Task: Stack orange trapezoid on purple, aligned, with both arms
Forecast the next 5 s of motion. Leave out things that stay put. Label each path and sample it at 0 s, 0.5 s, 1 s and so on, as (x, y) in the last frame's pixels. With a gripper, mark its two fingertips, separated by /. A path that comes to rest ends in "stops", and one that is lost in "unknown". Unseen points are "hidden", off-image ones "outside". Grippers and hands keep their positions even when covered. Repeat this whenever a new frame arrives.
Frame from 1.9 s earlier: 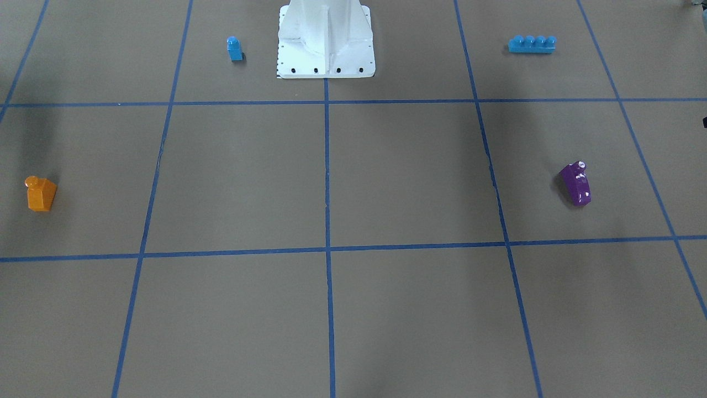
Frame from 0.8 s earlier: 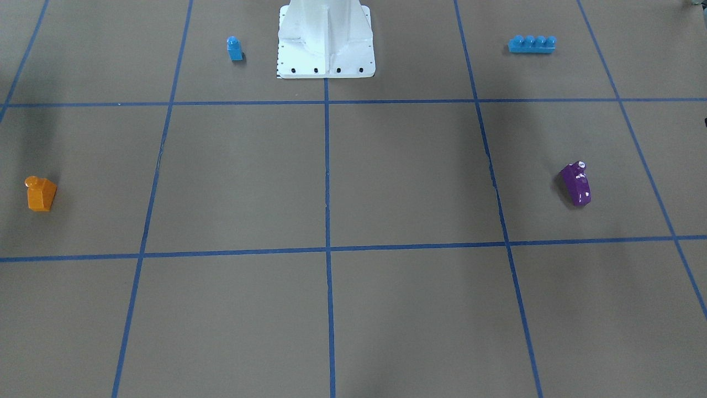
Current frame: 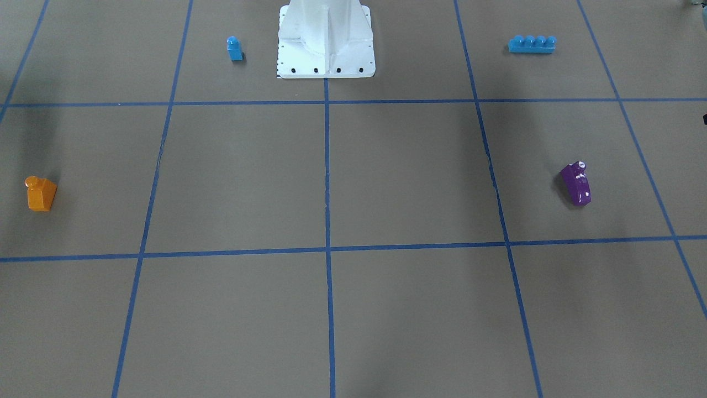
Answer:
purple trapezoid block: (576, 184) (576, 184) (576, 184) (576, 184) (576, 184) (576, 184) (576, 184) (576, 184) (545, 180) (490, 172) (435, 166)
robot's left gripper: outside outside/(706, 121) outside/(689, 125) (697, 141)/(656, 136) (653, 147)/(615, 146) (615, 160)/(578, 162) (598, 168)/(563, 171) (586, 168)/(554, 171) (574, 172)/(561, 173) (502, 160)/(487, 161) (393, 147)/(379, 147)

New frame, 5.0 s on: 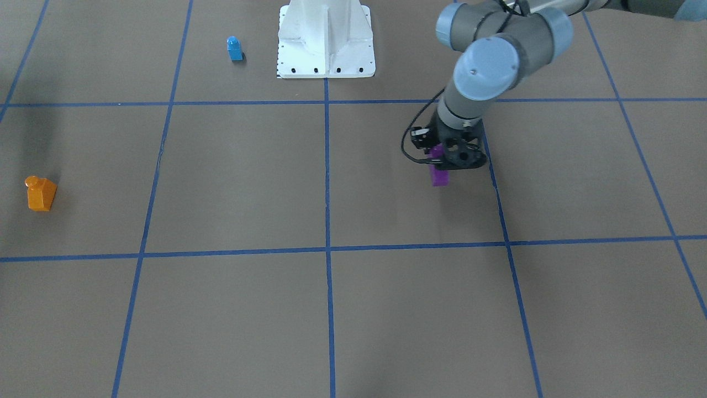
purple trapezoid block: (439, 166) (382, 172) (330, 178) stops
orange trapezoid block: (41, 193) (41, 193) (41, 193) (41, 193) (41, 193) (41, 193) (41, 193) (41, 193) (52, 193) (102, 190) (186, 174)
robot's left gripper: (399, 146)/(385, 146) (344, 159)/(330, 159) (338, 163)/(324, 163) (337, 163)/(323, 163) (345, 164)/(309, 165) (349, 161)/(310, 163) (349, 160)/(310, 163) (350, 159)/(311, 163) (350, 159)/(311, 163) (368, 155)/(328, 157) (435, 150)/(396, 147)
robot's right gripper: outside outside outside outside (10, 153)/outside (51, 175)/(8, 179) (60, 182)/(18, 185) (64, 187)/(24, 189) (59, 188)/(44, 189) (123, 186)/(107, 186) (252, 164)/(238, 164)

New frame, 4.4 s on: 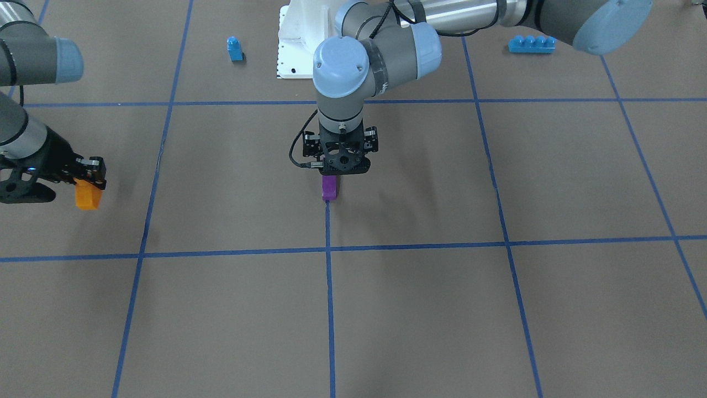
orange trapezoid block: (87, 192) (171, 176) (255, 160) (322, 150) (332, 156) (328, 159) stops
robot's left gripper: (360, 157)/(320, 159) (422, 151)/(383, 149) (466, 148)/(427, 144) stops
robot's right gripper: (101, 187)/(86, 187) (234, 169)/(220, 169) (306, 145)/(292, 145) (338, 150)/(324, 150) (342, 156)/(328, 156) (338, 159)/(324, 159) (337, 160)/(323, 160) (336, 161)/(322, 162) (336, 161)/(322, 161) (337, 160)/(322, 161) (348, 156)/(313, 159)

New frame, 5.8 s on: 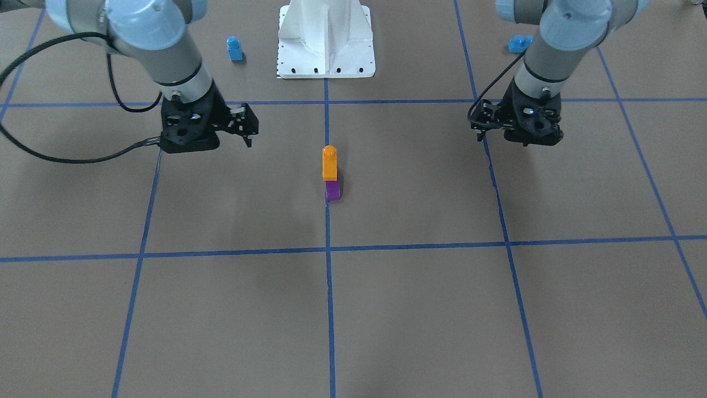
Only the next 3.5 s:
robot's left gripper: (521, 143)/(479, 138) (629, 143)/(585, 132) outside/(675, 134) outside outside outside stops
robot's right gripper: (251, 145)/(208, 149) (115, 160)/(66, 166) outside outside stops

